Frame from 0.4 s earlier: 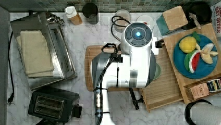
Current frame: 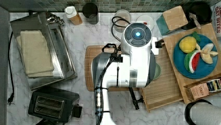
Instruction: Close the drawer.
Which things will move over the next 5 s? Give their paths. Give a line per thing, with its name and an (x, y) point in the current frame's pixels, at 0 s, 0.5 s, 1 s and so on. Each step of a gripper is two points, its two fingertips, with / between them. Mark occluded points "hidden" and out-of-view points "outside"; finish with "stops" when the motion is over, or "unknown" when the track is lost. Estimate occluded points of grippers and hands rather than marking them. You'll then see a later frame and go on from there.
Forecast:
wooden drawer with black handle: (154, 77) (154, 77) (154, 77) (154, 77) (154, 77) (154, 77) (154, 77) (154, 77) (154, 77) (159, 75) (165, 73)
small green bowl: (152, 70) (152, 70) (152, 70) (152, 70) (152, 70) (152, 70) (152, 70) (152, 70) (152, 70) (156, 69) (162, 67)
gripper: (132, 59)/(129, 57) (131, 57)/(128, 56) (123, 68)/(120, 67) (119, 75)/(116, 75) (119, 79)/(117, 80) (120, 81)/(118, 83) (121, 89)/(118, 90) (121, 90)/(119, 91) (123, 86)/(121, 87) (130, 86)/(128, 87) (138, 83)/(136, 84)

